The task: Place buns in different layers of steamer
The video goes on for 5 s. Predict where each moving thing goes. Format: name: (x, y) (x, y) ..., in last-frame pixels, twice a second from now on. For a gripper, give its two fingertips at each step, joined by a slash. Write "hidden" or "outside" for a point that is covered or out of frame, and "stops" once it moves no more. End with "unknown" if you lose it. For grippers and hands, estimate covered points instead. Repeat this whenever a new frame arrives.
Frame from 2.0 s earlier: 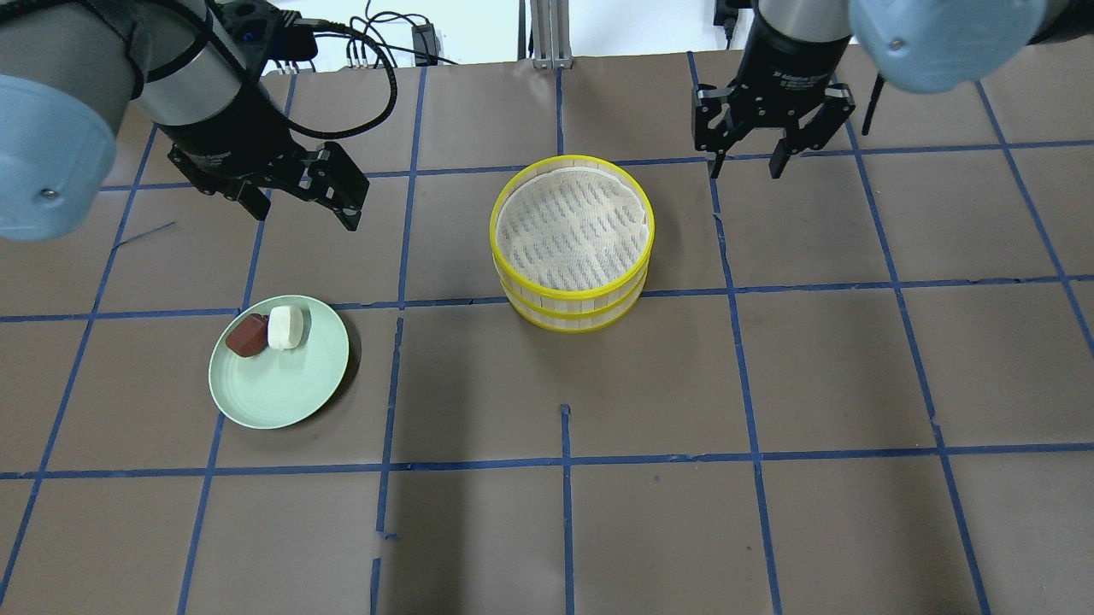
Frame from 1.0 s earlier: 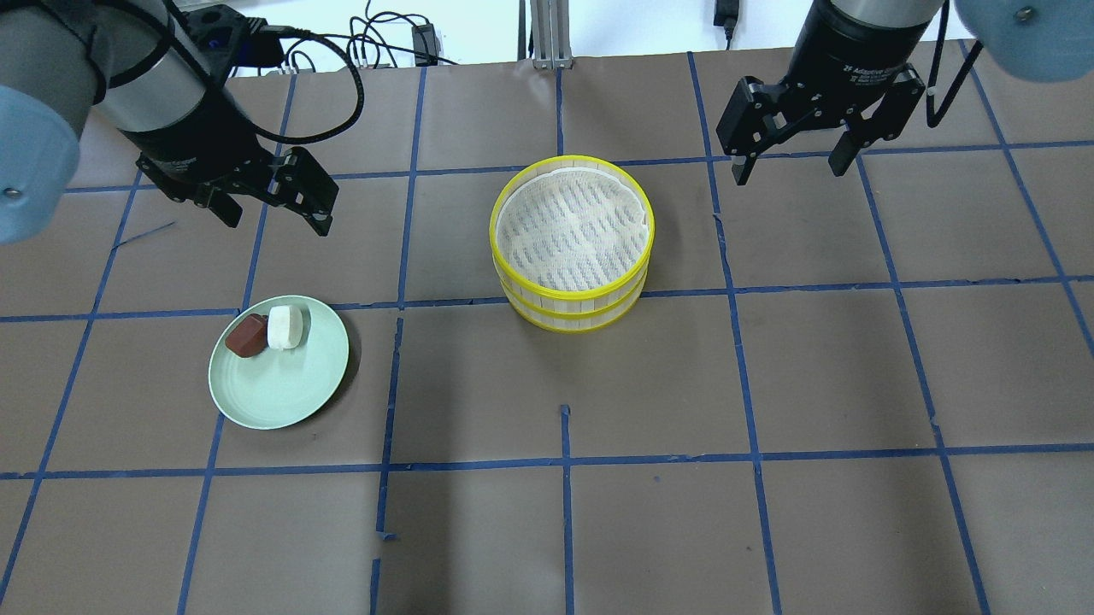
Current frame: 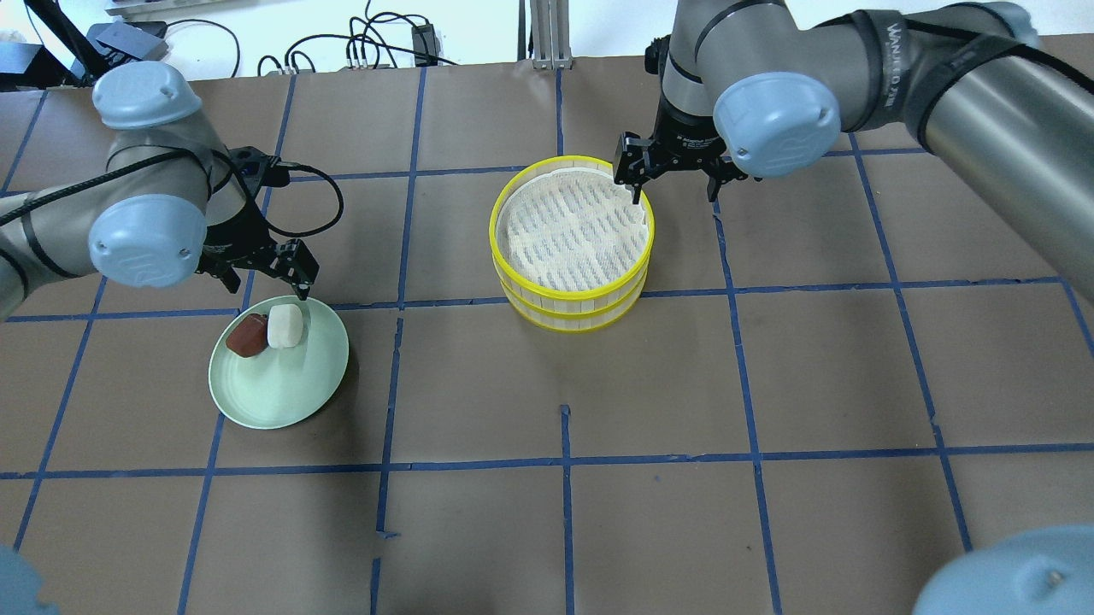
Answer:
white bun: (285, 326) (286, 327) (289, 328) (291, 330) (294, 331) (296, 325) (297, 325) (295, 308) (303, 272) (447, 211) (573, 202)
yellow-rimmed steamer layer: (573, 234) (573, 234) (573, 234) (579, 232) (585, 231) (649, 206) (703, 200) (731, 200) stops
robot's left gripper: (247, 293)/(308, 299) (259, 304)/(314, 311) (272, 306)/(301, 309) (268, 304)/(298, 307) (251, 317)/(312, 320) (253, 331)/(315, 332) (269, 333)/(323, 332) (290, 325)/(304, 325) (308, 268)/(313, 268) (480, 204)/(485, 202) (574, 206)/(583, 201)
robot's right gripper: (633, 202)/(701, 201) (623, 213)/(685, 216) (638, 228)/(664, 229) (656, 228)/(665, 228) (670, 223)/(676, 224) (734, 197)/(741, 197) (807, 185)/(814, 184) stops

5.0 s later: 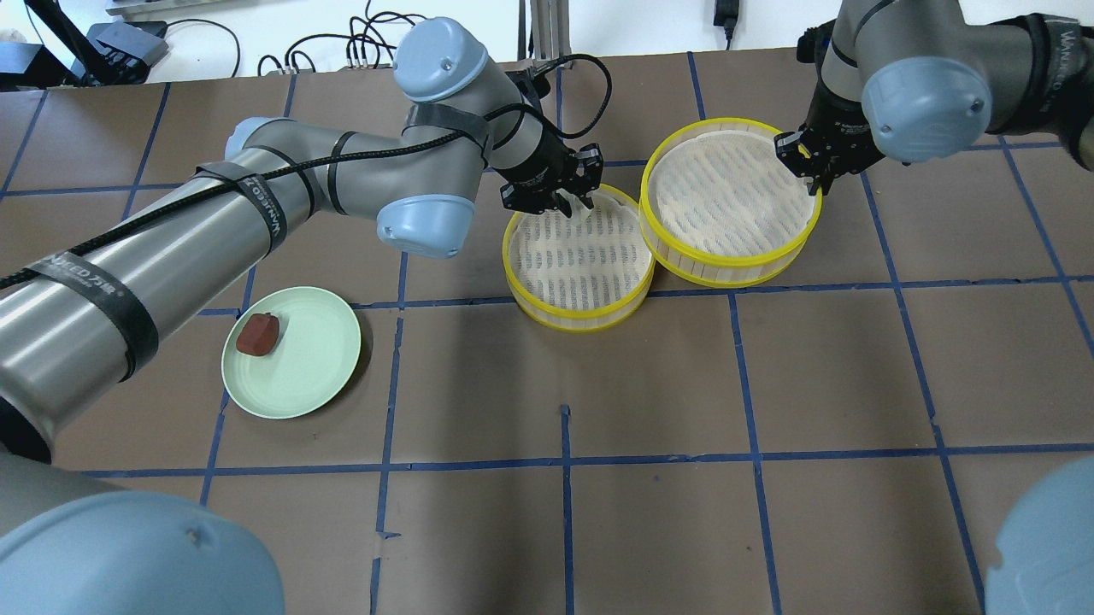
white bun: (573, 202) (589, 243) (588, 249) hidden hidden hidden hidden hidden hidden hidden hidden
reddish-brown bun: (258, 335) (258, 335) (258, 335) (257, 335) (255, 336) (255, 335) (255, 331) (311, 284) (390, 220) (482, 189) (540, 205)
yellow-rimmed steamer layer: (730, 202) (731, 200) (680, 187) (632, 197) (589, 216) (577, 226) stops
robot's left gripper: (574, 206)/(583, 201) (524, 204)/(580, 190) (405, 226)/(466, 223) (260, 304)/(320, 310) (223, 343)/(281, 350) (228, 334)/(274, 339) (248, 333)/(258, 334) (280, 289)/(282, 289) (383, 218)/(386, 218) (481, 180)/(484, 179) (524, 183)/(544, 170)
robot's right gripper: (812, 189)/(819, 189) (814, 187)/(821, 186) (774, 182)/(781, 182) (674, 212)/(681, 213) (654, 228)/(661, 230) (655, 232)/(662, 234) (657, 239)/(664, 240) (653, 239)/(667, 242) (657, 198)/(716, 204) (731, 140)/(816, 148) (753, 154)/(849, 158)

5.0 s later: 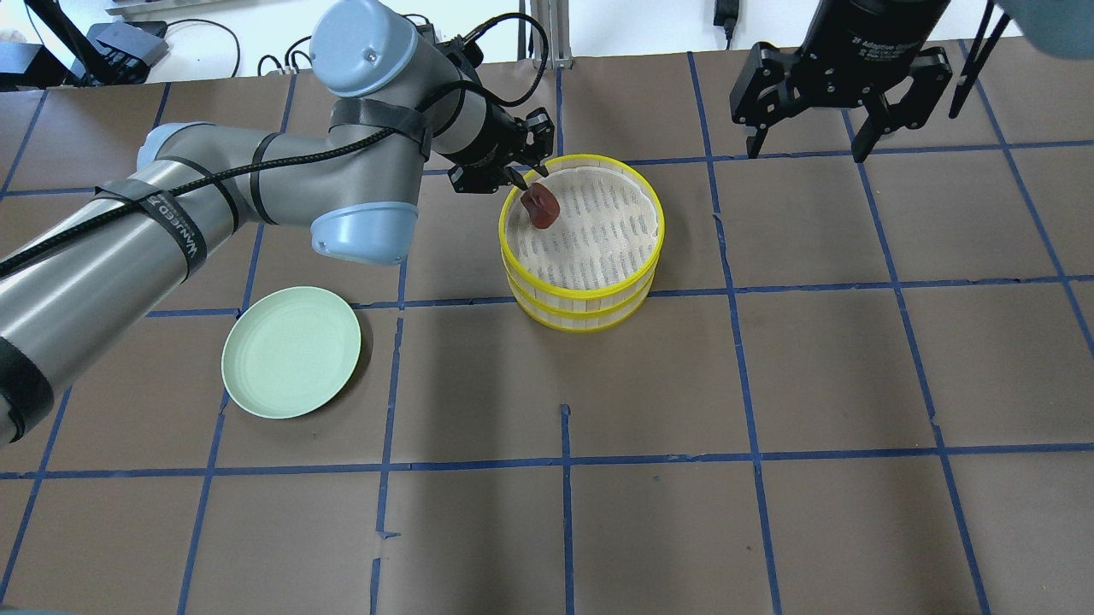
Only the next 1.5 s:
reddish-brown bun: (540, 205) (523, 222) stops
robot's left gripper: (524, 183)/(544, 170) (480, 191)/(537, 161) (325, 207)/(392, 194) (208, 235)/(292, 222)
robot's right gripper: (753, 154)/(849, 158) (758, 174)/(852, 173) (757, 183)/(851, 182) (764, 186)/(859, 184)

